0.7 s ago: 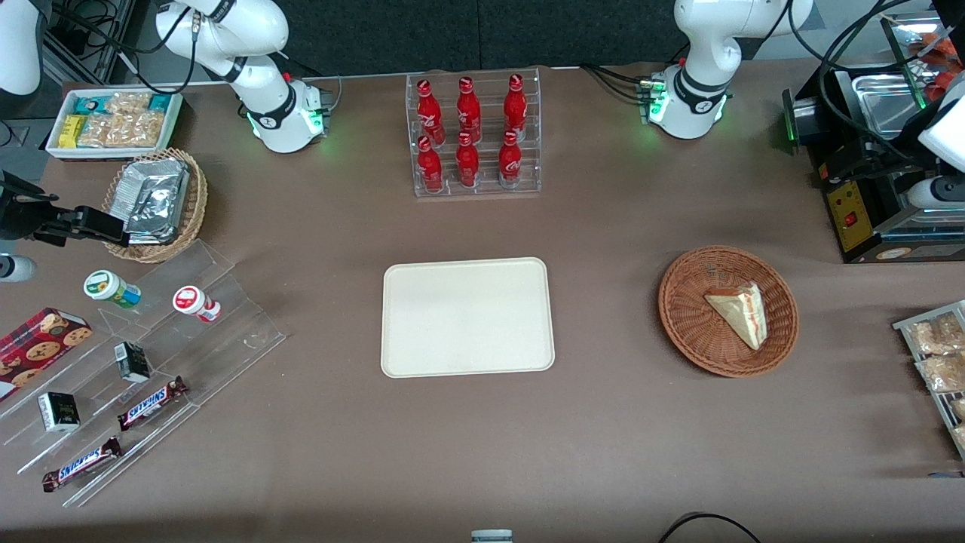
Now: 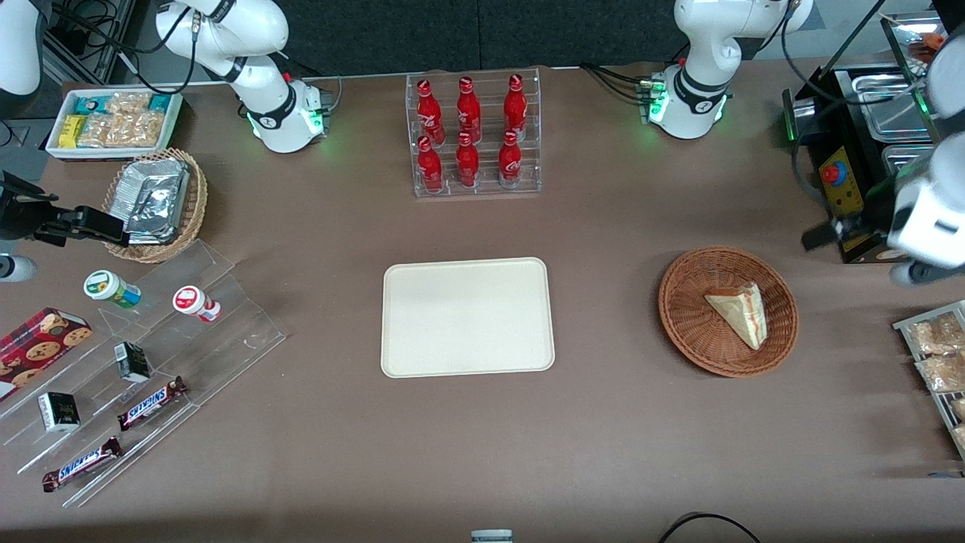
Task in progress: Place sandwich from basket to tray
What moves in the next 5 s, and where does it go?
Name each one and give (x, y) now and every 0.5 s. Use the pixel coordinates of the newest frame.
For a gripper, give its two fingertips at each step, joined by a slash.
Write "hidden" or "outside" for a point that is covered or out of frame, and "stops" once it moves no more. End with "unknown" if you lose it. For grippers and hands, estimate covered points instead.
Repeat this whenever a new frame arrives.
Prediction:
triangular sandwich: (740, 314) (740, 314) (740, 314) (740, 314) (746, 298) (753, 282) (699, 283) (608, 294) (529, 309) (490, 318) (484, 320)
gripper: (808, 243)/(862, 225) (772, 299)/(809, 271) (746, 307)/(776, 280) (735, 314)/(764, 288) (735, 312)/(750, 298) (760, 278)/(769, 271) (703, 255)/(711, 251) (594, 263)/(601, 259) (505, 290)/(513, 288) (481, 302)/(488, 301) (482, 304)/(489, 304)

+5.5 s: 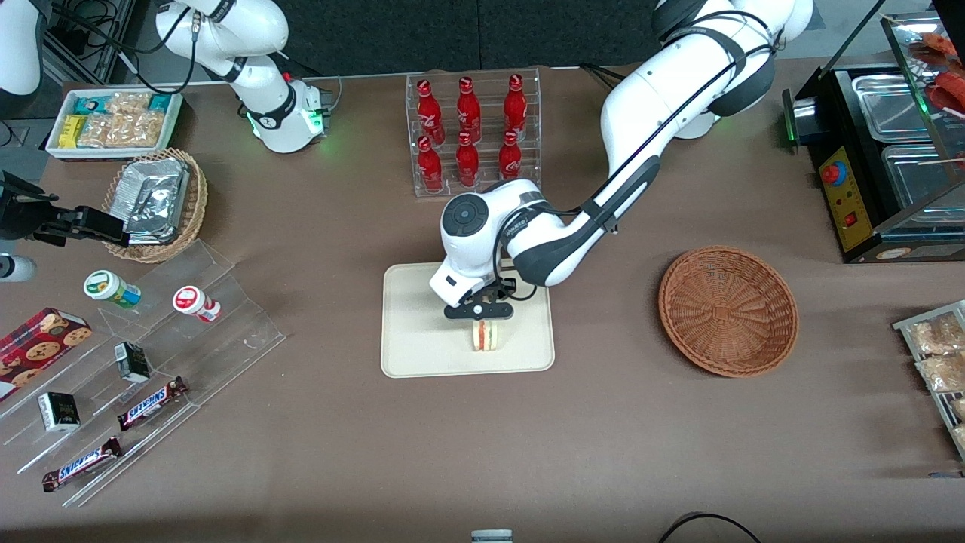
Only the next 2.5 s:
gripper: (480, 304)/(492, 303) (473, 300)/(514, 294) (578, 281)/(630, 259) (679, 284)/(734, 259) (801, 250)/(865, 236) (836, 191)/(901, 183)

